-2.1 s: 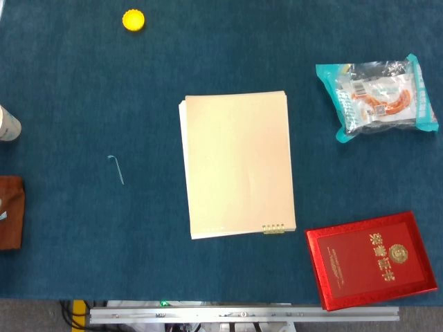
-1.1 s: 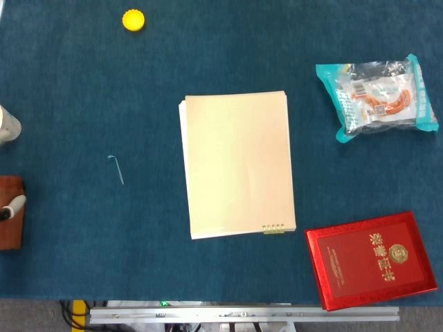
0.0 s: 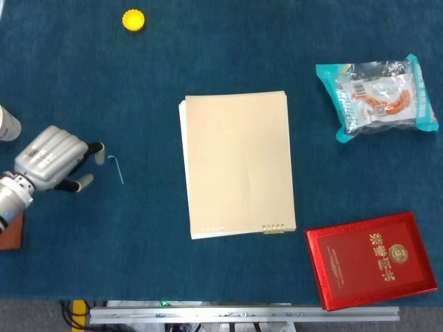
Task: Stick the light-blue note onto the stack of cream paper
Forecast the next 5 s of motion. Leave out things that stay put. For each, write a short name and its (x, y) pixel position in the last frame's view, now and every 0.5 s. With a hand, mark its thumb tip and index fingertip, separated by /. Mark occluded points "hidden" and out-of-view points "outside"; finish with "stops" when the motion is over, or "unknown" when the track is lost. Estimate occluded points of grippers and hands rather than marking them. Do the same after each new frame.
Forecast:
light-blue sticky note: (117, 168) (117, 168) (117, 168) (117, 168) (117, 168) (117, 168) (117, 168) (118, 170) (118, 172) (131, 173) (164, 179)
five-fingered robot hand: (92, 177)/(100, 163) (114, 172)/(118, 164) (120, 176)/(126, 168) (118, 175)/(124, 167) (118, 176)/(123, 169) (118, 178)/(123, 170) (117, 179)/(123, 172) (120, 179)/(122, 174) (123, 180)/(122, 176) (135, 179)/(134, 175) (168, 187)/(167, 184)

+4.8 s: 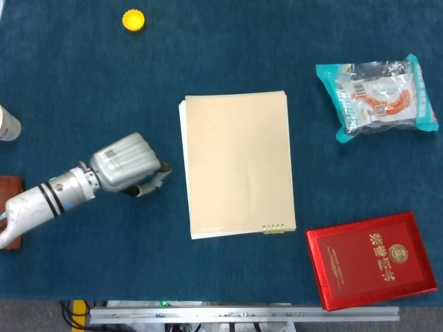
light-blue sticky note: (152, 178) (183, 181) (199, 181) (209, 182) stops
five-fingered robot hand: (155, 185)/(154, 182) (188, 190)/(186, 186) (201, 190)/(201, 185) (208, 190)/(208, 186) (204, 186)/(210, 179) (190, 193)/(201, 184) (179, 194)/(201, 186) (181, 197)/(206, 188) (183, 199)/(206, 189) (184, 200)/(207, 191) (186, 202)/(209, 193)

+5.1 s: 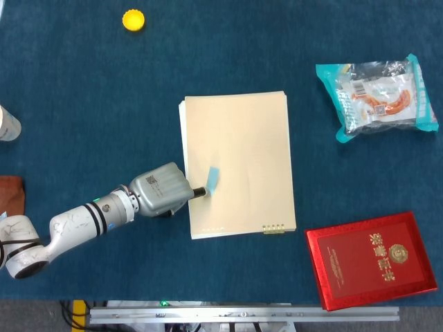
five-fingered robot hand: (186, 203)/(209, 194) (187, 204)/(212, 195) (188, 199)/(211, 189) (188, 195)/(211, 185) (188, 194)/(211, 184) (189, 196)/(212, 186) (183, 195)/(206, 186) (183, 199)/(206, 191) (182, 196)/(205, 187) (159, 181)/(181, 163) (90, 156)/(106, 116)

